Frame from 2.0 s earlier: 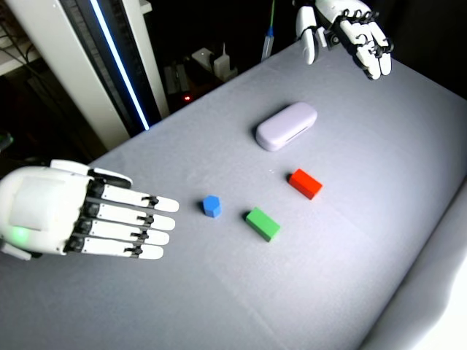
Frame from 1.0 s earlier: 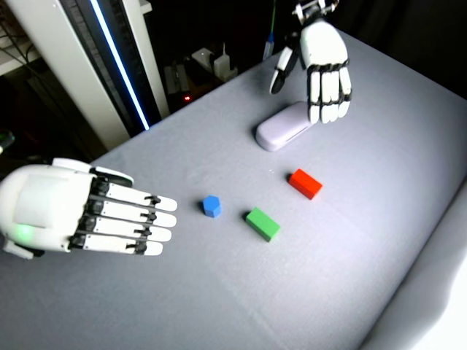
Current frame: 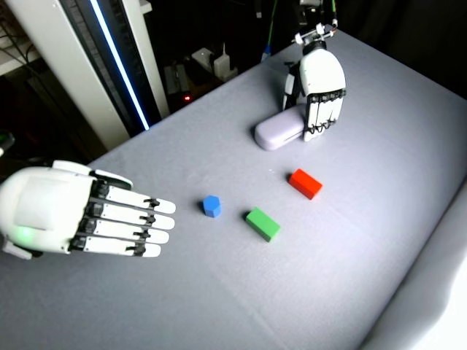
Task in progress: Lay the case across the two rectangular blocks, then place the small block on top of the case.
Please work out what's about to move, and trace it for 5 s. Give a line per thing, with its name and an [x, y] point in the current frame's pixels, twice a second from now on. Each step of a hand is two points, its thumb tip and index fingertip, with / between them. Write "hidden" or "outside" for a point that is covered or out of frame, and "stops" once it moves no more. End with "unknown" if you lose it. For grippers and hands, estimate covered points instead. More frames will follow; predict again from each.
lavender glasses case: [285, 127] [287, 133] [288, 139] [278, 162] [278, 183] [282, 191] [286, 193] [287, 195] stops
left robot hand: [131, 186]/[174, 208] [133, 187]/[176, 207] [134, 187]/[177, 207] [134, 187]/[178, 208] [136, 188]/[182, 208] [136, 189]/[181, 209] [136, 190]/[182, 209] [136, 190]/[182, 209] [137, 190]/[182, 209] [137, 189]/[182, 209] [139, 187]/[185, 206]
right robot hand: [287, 112]/[306, 140] [289, 118]/[313, 147] [291, 124]/[319, 153] [284, 146]/[311, 178] [281, 163]/[308, 199] [282, 171]/[310, 207] [285, 174]/[316, 209] [286, 175]/[318, 211] [283, 175]/[316, 211] [281, 174]/[320, 213] [278, 151]/[326, 183]

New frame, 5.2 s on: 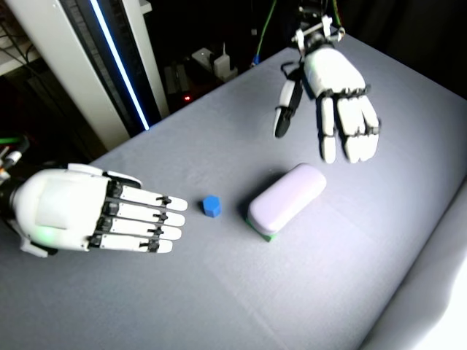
left robot hand: [141, 186]/[187, 205] [169, 177]/[217, 195] [188, 185]/[235, 197] [197, 198]/[238, 205] [201, 203]/[231, 207] [203, 206]/[223, 206] [203, 205]/[220, 204] [219, 199]/[236, 197] [245, 191]/[264, 189] [262, 189]/[281, 186] [271, 192]/[289, 189]
right robot hand: [277, 137]/[329, 163] [290, 103]/[348, 105] [293, 97]/[350, 94] [292, 96]/[348, 93] [290, 96]/[346, 94] [287, 96]/[344, 94] [284, 96]/[342, 96] [284, 97]/[341, 97] [284, 98]/[341, 98] [285, 99]/[340, 100] [284, 100]/[339, 102]

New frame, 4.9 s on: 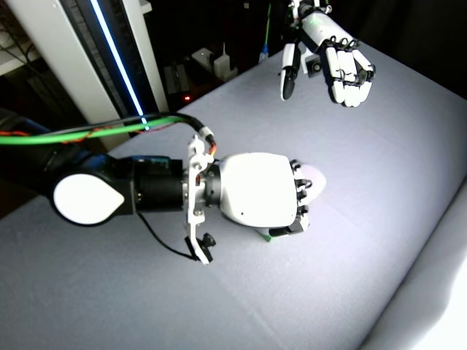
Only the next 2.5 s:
left robot hand: [271, 191]/[289, 188] [271, 197]/[290, 193] [270, 199]/[290, 194] [269, 201]/[291, 195] [270, 177]/[320, 158] [270, 153]/[348, 120]
right robot hand: [285, 100]/[339, 102] [284, 101]/[337, 104] [283, 101]/[336, 105] [282, 101]/[335, 106] [283, 96]/[348, 99] [285, 90]/[360, 93]

